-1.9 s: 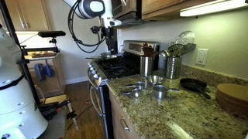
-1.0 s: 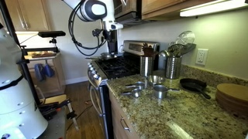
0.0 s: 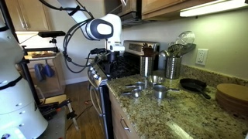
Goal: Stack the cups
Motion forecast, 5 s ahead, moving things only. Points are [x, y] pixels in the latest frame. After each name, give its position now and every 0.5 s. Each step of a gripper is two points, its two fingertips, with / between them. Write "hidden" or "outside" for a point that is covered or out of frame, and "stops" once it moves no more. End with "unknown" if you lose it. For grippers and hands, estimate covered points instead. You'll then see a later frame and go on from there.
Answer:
small steel measuring cup: [133, 93] [133, 93] [133, 93] [133, 93] [133, 93] [133, 93] [133, 93] [133, 93] [133, 92] [133, 91] [133, 87]
gripper: [110, 80]/[116, 75] [112, 87]/[119, 82] [119, 91]/[125, 85] [125, 94]/[128, 88] [127, 95]/[128, 89] [127, 96]/[128, 90] [129, 98]/[130, 92] [129, 97]/[130, 94] [130, 96]/[130, 95] [130, 95]/[130, 95] [131, 87]/[131, 87]

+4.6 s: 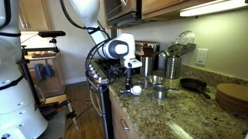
small steel measuring cup: [133, 91] [133, 86] [133, 81] [133, 76] [134, 78] [135, 80] [136, 80] [136, 81] [137, 81] [138, 81] [139, 82]
gripper: [130, 94]/[130, 94] [131, 86]/[131, 85] [129, 84]/[129, 83] [130, 80]/[130, 80] [131, 82]/[131, 81] [132, 84]/[132, 84] [133, 83]/[132, 83] [134, 84]/[133, 84] [136, 84]/[135, 84] stops

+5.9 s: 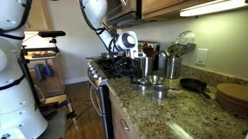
gripper: [139, 85]/[133, 84] [141, 83]/[135, 82] [140, 81]/[136, 79] [135, 79]/[134, 76] [132, 78]/[134, 75] [131, 80]/[135, 77] [132, 83]/[136, 79] [132, 85]/[137, 80] [133, 86]/[137, 83] stops

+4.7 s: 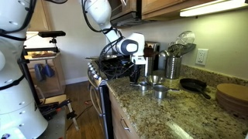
small steel measuring cup: [141, 84] [142, 84] [142, 85] [143, 85] [144, 83] [146, 82] [149, 82] [151, 82] [153, 82] [156, 83] [158, 84]
medium steel measuring cup: [141, 86] [142, 86] [142, 86] [143, 87] [144, 85] [146, 84] [149, 84] [151, 83] [153, 83] [156, 84] [158, 86]
gripper: [134, 86]/[136, 84] [134, 86]/[136, 84] [135, 86]/[137, 84] [136, 86]/[138, 84] [137, 84]/[139, 83] [139, 82]/[141, 81] [141, 83]/[143, 82] [144, 82]/[146, 81] [146, 83]/[148, 81] [149, 83]/[151, 81] [151, 85]/[153, 83]

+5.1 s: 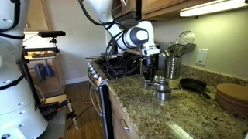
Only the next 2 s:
small steel measuring cup: [159, 84] [160, 87] [160, 90] stops
medium steel measuring cup: [159, 86] [160, 89] [160, 92] stops

